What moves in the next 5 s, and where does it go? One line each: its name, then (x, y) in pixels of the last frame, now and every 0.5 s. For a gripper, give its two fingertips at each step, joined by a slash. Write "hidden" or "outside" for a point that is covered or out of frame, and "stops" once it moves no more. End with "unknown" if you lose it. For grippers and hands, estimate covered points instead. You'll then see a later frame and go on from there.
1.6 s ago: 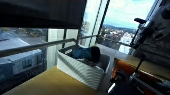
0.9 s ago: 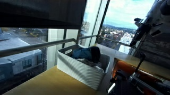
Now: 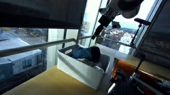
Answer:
dark teal garment: (87, 54) (87, 57) (87, 59) (88, 59) (89, 53) (87, 34) (92, 35) (88, 49) (78, 63) (69, 74) (61, 82)
cream towel: (90, 63) hidden hidden hidden (92, 65) (91, 60) hidden hidden hidden hidden (91, 60)
gripper: (94, 37)/(93, 39) (90, 50)/(87, 53) (91, 62)/(87, 65) (91, 65)/(89, 66) (91, 54)/(90, 54) (92, 29)/(92, 29) (104, 6)/(104, 6) (101, 53)/(101, 53) (86, 61)/(86, 61) (72, 60)/(72, 60) (70, 58)/(70, 62)

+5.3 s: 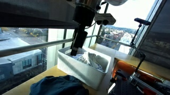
purple checkered cloth: (87, 63) (87, 63) (86, 63) (86, 64) (86, 66) (86, 65) (86, 61) (84, 48) (76, 43) (67, 63) (67, 81)
cream towel: (91, 60) (91, 60) (91, 61) (91, 63) (91, 66) (90, 64) (90, 53) (91, 28) (92, 10) (89, 26) (86, 64)
gripper: (73, 49)/(73, 55) (84, 40)/(85, 44) (91, 47)/(91, 51) (87, 57)/(86, 61) (83, 66)/(83, 70) (84, 65)/(84, 66) (88, 50)/(88, 51) (91, 23)/(92, 23) outside (87, 21)/(89, 21) (82, 59)/(84, 62)

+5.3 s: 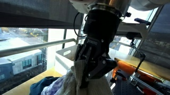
white ribbed basket: (83, 68) (83, 68) (83, 68) (83, 68) (83, 68) (82, 69) (82, 71) (83, 67) (85, 63) (86, 60) (86, 60)
purple checkered cloth: (66, 91) (63, 94) (61, 93) (58, 89) stops
cream towel: (84, 84) (72, 88) (54, 75) (42, 93) stops
cream towel: hidden hidden (89, 69) (89, 69) (89, 69) (88, 70) (88, 72) (89, 67) (89, 63) (90, 61) (90, 61)
pale pink cloth: hidden hidden (82, 62) (82, 62) (82, 62) (81, 63) (80, 65) (82, 61) (83, 58) (84, 56) (84, 56)
magenta cloth: hidden hidden (84, 63) (84, 63) (84, 63) (84, 63) hidden hidden hidden (85, 55) (85, 55)
gripper: (80, 81)/(83, 85) outside (53, 60)/(54, 65) (57, 50)/(58, 60) (73, 52)/(74, 57) (79, 68)/(79, 70) (80, 77)/(80, 77) (81, 72)/(82, 72) (86, 63)/(86, 63) (84, 58)/(84, 60) (87, 38)/(87, 40)

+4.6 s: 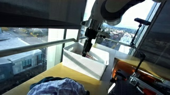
cream towel: (90, 61) (90, 61) (90, 61) (90, 61) (90, 60) (90, 59) (88, 51) (89, 36) (96, 40) (98, 55) (92, 70)
pale pink cloth: (84, 56) (84, 56) (84, 56) (84, 56) (83, 55) (82, 54) (78, 44) (77, 17) (73, 7) (64, 22) (56, 49)
magenta cloth: (85, 55) (85, 55) (85, 55) (85, 55) (86, 54) (87, 51) (88, 36) (91, 10) hidden (86, 9) (79, 25)
gripper: (83, 54)/(84, 56) (88, 39)/(88, 41) (87, 52)/(85, 55) (88, 60)/(86, 63) (88, 65)/(87, 67) (89, 62)/(89, 62) (87, 44)/(87, 44) (88, 18)/(88, 18) outside (89, 21)/(89, 21) (80, 49)/(80, 49)

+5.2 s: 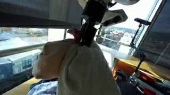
cream towel: (88, 75) (79, 92) (77, 94) stops
pale pink cloth: (54, 59) (53, 83) stops
magenta cloth: (75, 35) (72, 82) (75, 85) stops
gripper: (77, 52)/(77, 52) (76, 52)/(77, 54) (84, 46)/(87, 48) (92, 31)/(96, 32) (94, 35)/(99, 39) (95, 36)/(99, 41) (90, 41)/(96, 47) (81, 46)/(88, 52) (74, 57)/(81, 62) (74, 59)/(80, 63) (77, 62)/(83, 65)

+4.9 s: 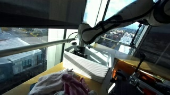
magenta cloth: (75, 85) (75, 85) (75, 85) (75, 85) (75, 85) (75, 85) (73, 87) stops
red plush radish: hidden hidden hidden hidden (81, 51) (79, 47) (74, 70) (76, 75) (80, 76) (85, 79) (89, 81)
gripper: (76, 61)/(83, 65) (79, 63)/(85, 67) (81, 65)/(84, 67) (83, 66)/(83, 66) (85, 57)/(85, 57) (86, 48)/(86, 48) (83, 71)/(84, 72) (80, 71)/(88, 76) (75, 58)/(87, 65) (72, 61)/(86, 69) (70, 75)/(86, 84)

